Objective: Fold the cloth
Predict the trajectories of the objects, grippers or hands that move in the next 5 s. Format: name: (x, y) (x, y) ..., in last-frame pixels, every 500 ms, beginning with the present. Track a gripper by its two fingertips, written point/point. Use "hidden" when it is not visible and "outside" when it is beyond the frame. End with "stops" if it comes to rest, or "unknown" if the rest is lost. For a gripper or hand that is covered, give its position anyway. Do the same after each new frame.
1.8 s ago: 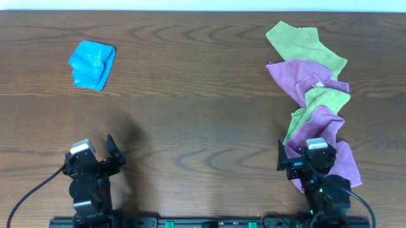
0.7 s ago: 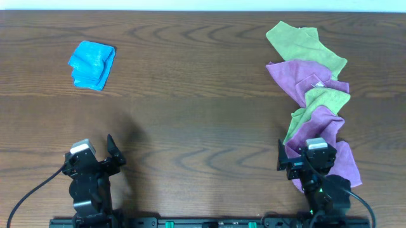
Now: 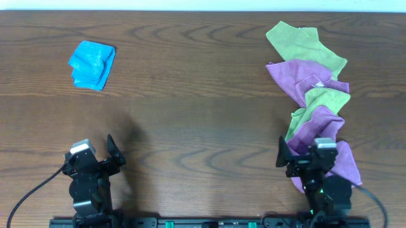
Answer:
purple cloth: (322, 154) (322, 154) (322, 154) (322, 154) (322, 154) (321, 157) (321, 160) (317, 152) (309, 136) stops
green cloth: (314, 114) (314, 114) (314, 114) (314, 114) (314, 114) (314, 115) (312, 117) (310, 113) (300, 111) (289, 121) (289, 121)
robot's right gripper: (281, 137)/(314, 136) (287, 127)/(315, 130) (285, 96)/(313, 105) (306, 89)/(338, 102) (317, 90)/(351, 101) (305, 120)/(330, 129) (314, 131)/(314, 131) (325, 110)/(325, 110) (327, 105)/(330, 106) (321, 104)/(330, 109) (284, 118)/(297, 120)

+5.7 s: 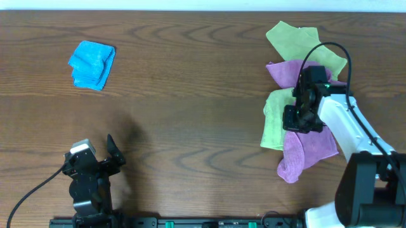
purple cloth: (307, 137) (290, 106) (238, 102) (179, 131) (190, 149) (193, 153) stops
green cloth: (289, 121) (289, 121) (289, 121) (289, 121) (289, 121) (289, 121) (293, 122) (299, 124) stops
robot's right gripper: (292, 128)/(292, 128) (322, 77)/(322, 77) (234, 80)/(234, 80) (195, 99)/(199, 97) (238, 101)/(248, 98) (258, 115)/(258, 115) (287, 126)/(287, 126) (281, 100)/(281, 100) (243, 100)/(243, 100) (201, 124)/(201, 124) (198, 131)/(198, 131)

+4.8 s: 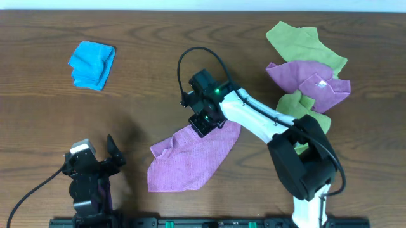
purple cloth: (193, 153) (193, 153) (191, 139) (192, 131) (192, 130) (192, 130) (192, 130) (192, 130) (191, 116) (193, 109) (193, 108)
robot's right gripper: (198, 130)/(198, 130) (198, 130)/(198, 130) (195, 108)/(195, 108) (210, 82)/(210, 82) (206, 78)/(206, 78) (210, 94)/(210, 94) (220, 127)/(220, 127) (217, 133)/(217, 133) (215, 114)/(215, 114) (219, 102)/(219, 102) (229, 88)/(229, 88)

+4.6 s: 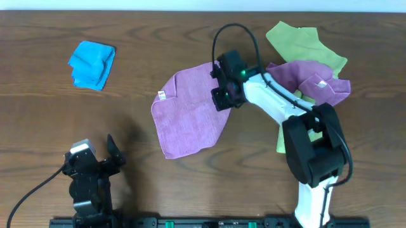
purple cloth: (193, 108) (193, 108) (193, 108) (193, 108) (193, 108) (193, 108) (195, 106) (195, 99) (196, 105) stops
robot's right gripper: (220, 102)/(220, 102) (234, 91)/(234, 91) (238, 141)/(238, 141) (210, 154)/(223, 142) (205, 159)/(217, 146) (207, 150)/(219, 138) (214, 141)/(227, 131) (213, 107)/(227, 98) (219, 119)/(225, 114) (217, 144)/(226, 136) (219, 138)/(230, 130)

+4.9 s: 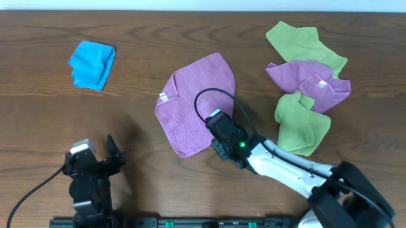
purple cloth: (196, 105) (196, 104) (198, 95) (194, 93) (190, 91) stops
robot's right gripper: (220, 140)/(231, 132) (221, 132)/(231, 126) (224, 104)/(224, 104) (203, 77)/(203, 77) (204, 101)/(223, 86) (205, 103)/(216, 95) (188, 116)/(200, 104) (187, 106)/(198, 96) (195, 98)/(206, 90) (204, 94)/(204, 94) (205, 62)/(205, 62)

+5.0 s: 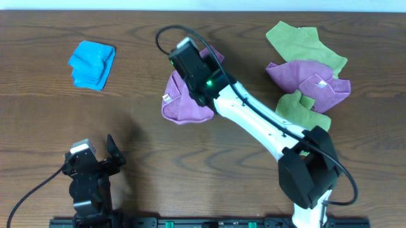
purple cloth: (192, 89) (192, 82) (192, 82) (192, 82) (192, 82) (192, 82) (192, 82) (194, 83) (202, 89) (213, 102) (222, 113)
robot's right gripper: (205, 62)/(205, 62) (204, 79)/(223, 63) (214, 88)/(232, 79) (196, 85)/(210, 83) (196, 83)/(209, 87) (198, 78)/(210, 83) (197, 70)/(207, 75) (200, 86)/(200, 86) (228, 97)/(228, 97) (241, 118)/(268, 122) (233, 102)/(233, 102)

